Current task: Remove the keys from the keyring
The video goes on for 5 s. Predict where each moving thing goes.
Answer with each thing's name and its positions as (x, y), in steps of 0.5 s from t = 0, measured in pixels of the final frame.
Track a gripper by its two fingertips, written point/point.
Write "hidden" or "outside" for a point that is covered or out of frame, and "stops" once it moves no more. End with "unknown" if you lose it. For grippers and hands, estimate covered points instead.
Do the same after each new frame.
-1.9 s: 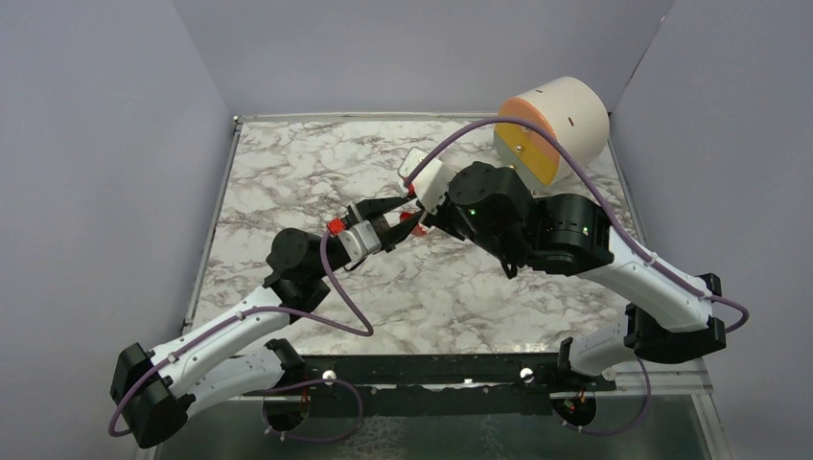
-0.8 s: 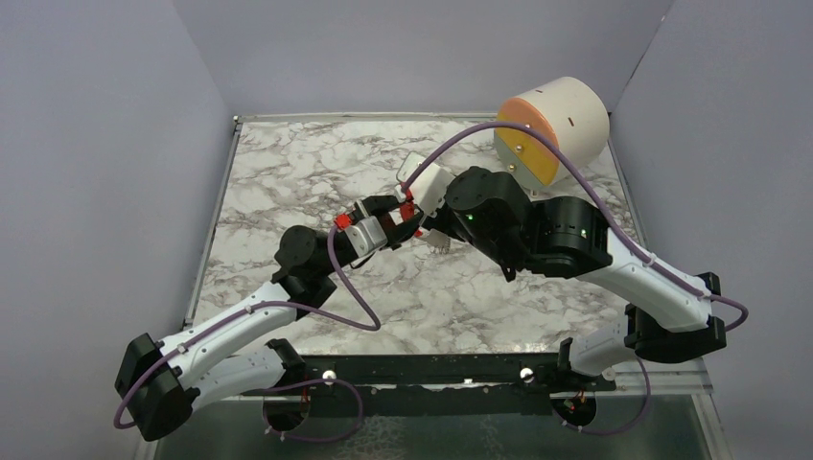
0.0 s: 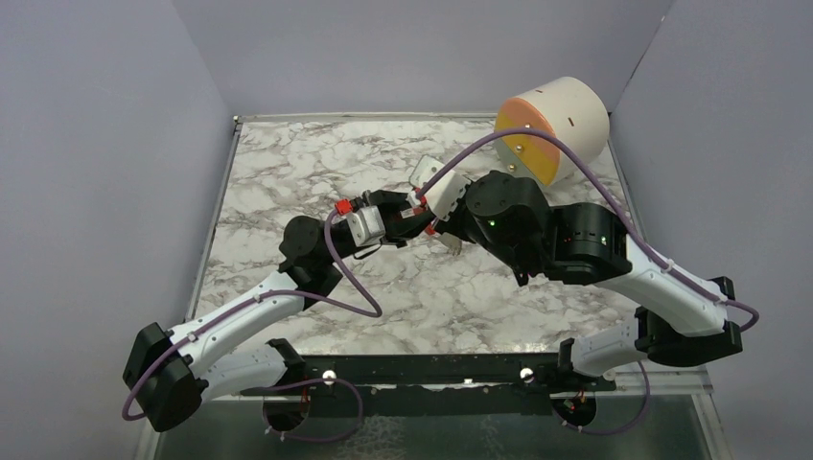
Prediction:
metal keyring holder with red handle: (441, 231) (444, 246) (446, 252) (427, 228) (410, 214) (419, 224) (428, 231) (405, 219) (408, 221) (416, 220) (406, 227)
robot's left gripper: (446, 196)/(450, 206) (456, 213)/(456, 213) (455, 207)/(455, 207) (448, 204)/(449, 206) (429, 202)/(430, 206) (379, 192)/(387, 205) (396, 177)/(408, 194) (398, 143)/(411, 156) (364, 117)/(377, 128) (425, 147)/(427, 158) (411, 165)/(412, 181)
robot's right gripper: (444, 197)/(446, 194) (446, 198)/(448, 195) (447, 195)/(449, 193) (440, 195)/(442, 192) (430, 199)/(431, 196) (428, 198)/(429, 195) (427, 195)/(428, 192) (412, 187)/(413, 183) (422, 182)/(423, 179) stops

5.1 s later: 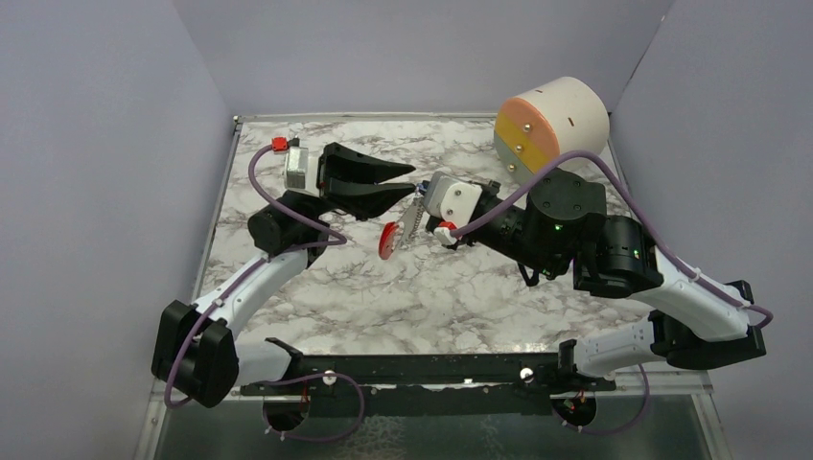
robot's left gripper: (413, 166)/(413, 182) (425, 169)/(424, 183) (417, 175)/(416, 191) (413, 180)/(413, 196) (419, 179)/(418, 192) (415, 178)/(414, 192) (413, 178)/(412, 192) (415, 179)/(413, 193) stops

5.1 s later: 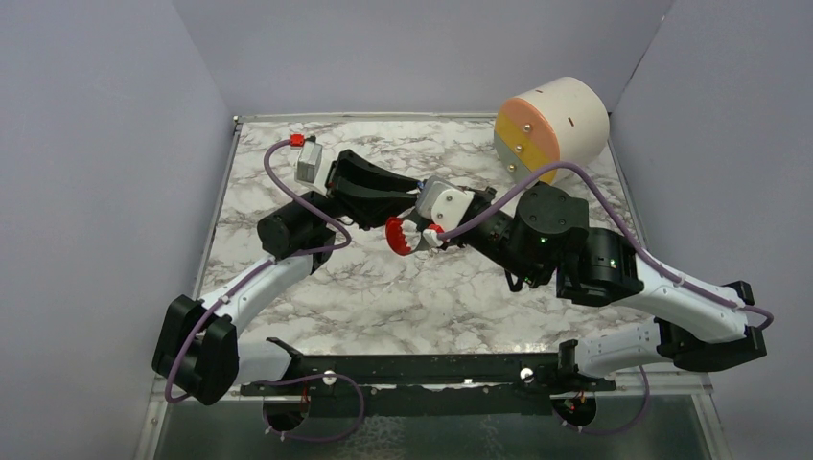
metal keyring holder with red handle: (409, 233) (410, 235) (411, 229) (415, 230) (417, 233) (414, 231) (412, 228) (414, 222) (414, 213) (410, 203) (410, 200)
robot's left gripper: (421, 181)/(419, 194) (422, 181)/(420, 193) (422, 182)/(419, 194) (425, 177)/(422, 195) (425, 175)/(422, 195) (419, 178)/(418, 190) (419, 180)/(419, 182) (419, 175)/(419, 175) (417, 164)/(417, 164) (418, 156)/(418, 156) (421, 151)/(421, 151)

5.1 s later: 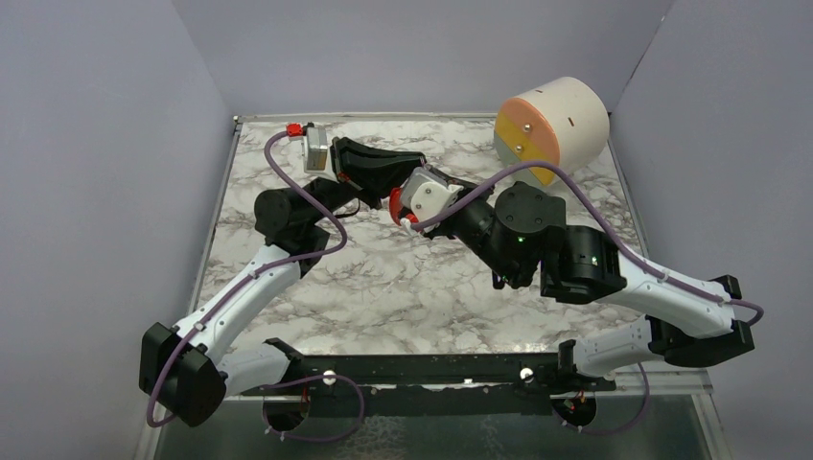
metal keyring holder with red handle: (410, 200) (408, 201) (406, 200) (388, 167) (388, 190) (382, 207) (377, 215) (390, 221) (398, 234) stops
robot's left gripper: (421, 151)/(421, 151) (419, 151)/(419, 151) (418, 152)/(418, 152) (389, 124)/(389, 124) (388, 155)/(388, 155) (376, 173)/(376, 173) (372, 188)/(372, 188) (369, 201)/(369, 201) (369, 217)/(369, 217) (369, 205)/(369, 205) (375, 207)/(376, 207)
robot's right gripper: (426, 174)/(427, 171) (424, 177)/(426, 174) (423, 181)/(424, 178) (404, 216)/(405, 213) (427, 193)/(429, 191) (433, 138)/(435, 136) (429, 147)/(431, 146) (422, 200)/(424, 198) (427, 211)/(428, 210) (431, 208)/(433, 207) (425, 205)/(434, 199)

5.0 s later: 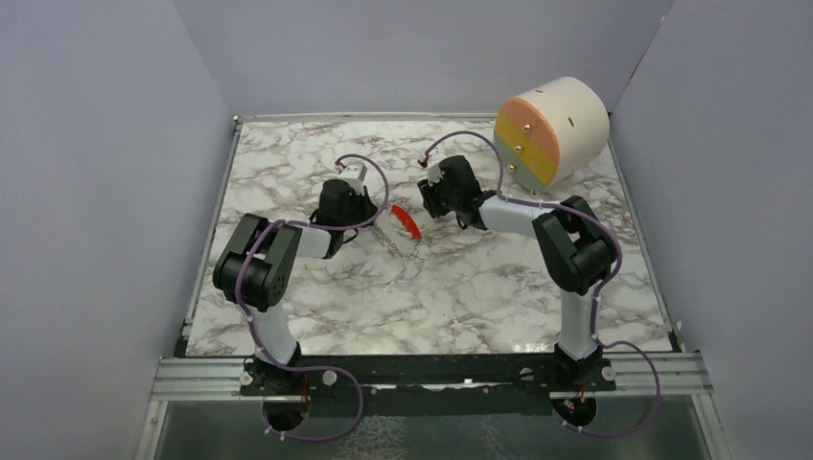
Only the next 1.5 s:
robot's left gripper: (375, 207)/(375, 207) (372, 195)/(374, 195) (372, 211)/(376, 211) (358, 216)/(362, 217)
robot's right gripper: (425, 205)/(434, 199) (432, 180)/(442, 173) (439, 181)/(450, 174) (451, 195)/(462, 189)

